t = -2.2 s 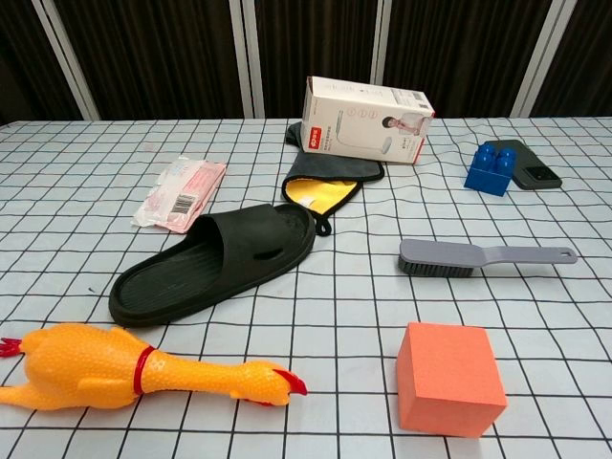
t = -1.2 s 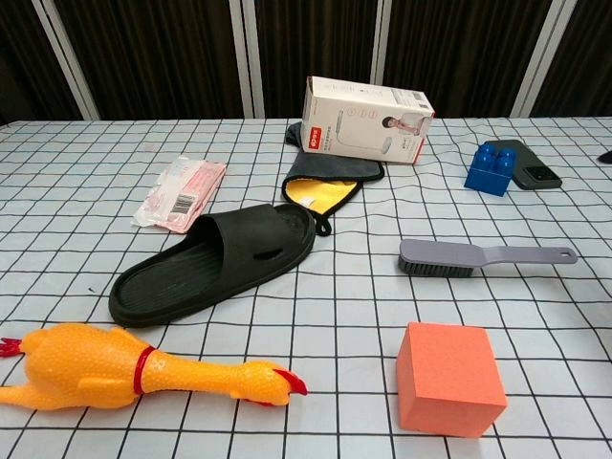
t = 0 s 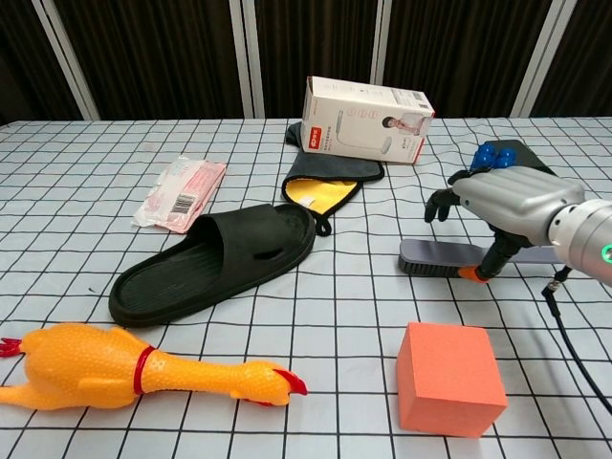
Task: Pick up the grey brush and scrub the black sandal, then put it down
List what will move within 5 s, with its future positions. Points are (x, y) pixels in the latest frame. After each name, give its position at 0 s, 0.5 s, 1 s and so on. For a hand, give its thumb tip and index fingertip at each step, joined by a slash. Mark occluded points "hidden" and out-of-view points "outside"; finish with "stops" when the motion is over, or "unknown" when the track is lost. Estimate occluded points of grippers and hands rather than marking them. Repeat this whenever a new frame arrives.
grey brush: (475, 257) (475, 257) (475, 257) (475, 256) (482, 269) (484, 264) (474, 258) (445, 243) (411, 231) (385, 224) (370, 215)
left robot hand: outside outside outside outside outside outside outside outside outside (63, 234)/(109, 222) (114, 280)/(156, 271)
right robot hand: (460, 273)/(428, 220) (437, 280)/(409, 236) (442, 276)/(424, 244) (446, 277)/(431, 248) (442, 285)/(428, 250) (443, 279)/(430, 243) (433, 276)/(419, 238) (407, 265)/(389, 228) (375, 254)/(357, 218) (350, 247)/(332, 211) (337, 238)/(317, 202)

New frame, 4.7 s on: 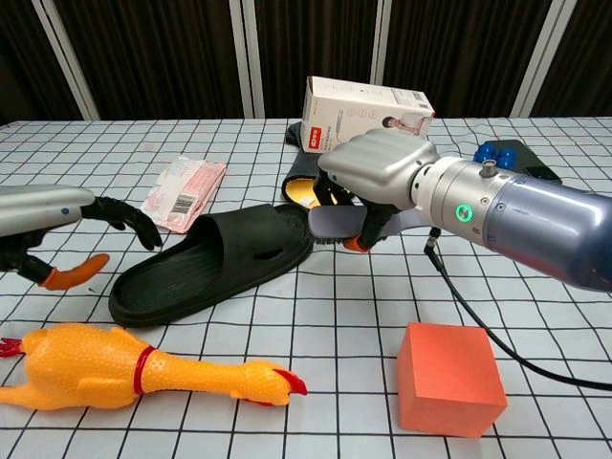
grey brush: (380, 221) (364, 211) (373, 210) (370, 209) (372, 205) (375, 200) (355, 196) (319, 209) (292, 224) (262, 230) (248, 233)
black sandal: (216, 264) (216, 264) (208, 264) (206, 263) (205, 262) (204, 262) (202, 259) stops
left robot hand: (106, 257)/(151, 247) (119, 295)/(160, 288) (76, 275)/(117, 269) (77, 250)/(120, 233) (82, 261)/(131, 238) (92, 303)/(143, 280) (95, 302)/(141, 281) (94, 292)/(141, 269) (91, 289)/(140, 266) (89, 297)/(137, 275) (89, 296)/(137, 274)
right robot hand: (345, 243)/(326, 208) (331, 234)/(312, 198) (338, 233)/(320, 196) (336, 232)/(317, 194) (337, 229)/(318, 190) (341, 224)/(322, 186) (321, 221)/(301, 180) (284, 234)/(265, 192) (258, 247)/(241, 205) (227, 253)/(211, 211) (213, 256)/(198, 213)

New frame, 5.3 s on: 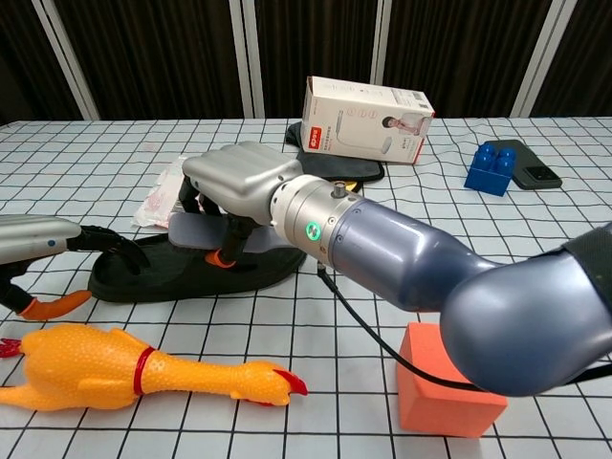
grey brush: (242, 234) (264, 243) (304, 240) (273, 239) (257, 242) (280, 243) (285, 239) (277, 238) (285, 234) (311, 222) (338, 215)
black sandal: (199, 257) (199, 257) (194, 257) (199, 255) (200, 255) (198, 254) (193, 252) (192, 251) (190, 251) stops
left robot hand: (89, 294)/(137, 272) (89, 298)/(135, 276) (83, 299)/(130, 277) (94, 297)/(140, 277) (96, 301)/(142, 280) (89, 301)/(135, 279) (86, 298)/(132, 277) (89, 297)/(135, 276) (91, 298)/(137, 277) (92, 295)/(138, 274) (91, 276)/(148, 227)
right robot hand: (207, 257)/(192, 214) (230, 264)/(215, 225) (273, 260)/(257, 225) (241, 259)/(225, 221) (227, 263)/(210, 224) (251, 262)/(236, 224) (256, 259)/(241, 222) (249, 258)/(233, 220) (259, 253)/(243, 216) (286, 242)/(269, 206) (313, 235)/(295, 199)

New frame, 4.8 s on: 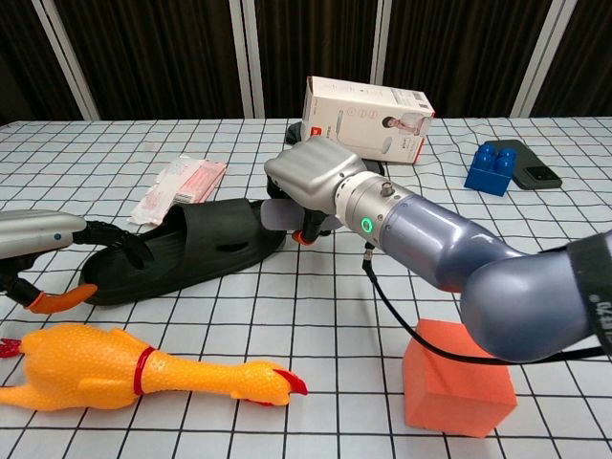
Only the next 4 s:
grey brush: (318, 216) (397, 218) (478, 223) (495, 224) (502, 227) (488, 229) (469, 223) stops
orange cube: (457, 378) (472, 375) (513, 372) (559, 374) (577, 375) stops
left robot hand: (95, 288)/(141, 267) (89, 271)/(151, 208) outside outside outside outside outside outside outside
right robot hand: (294, 235)/(276, 200) (371, 238)/(353, 202) (452, 243)/(426, 206) (473, 242)/(428, 203) (479, 246)/(427, 207) (480, 255)/(430, 211) (480, 271)/(427, 214) (507, 276)/(445, 220) (581, 250)/(514, 171)

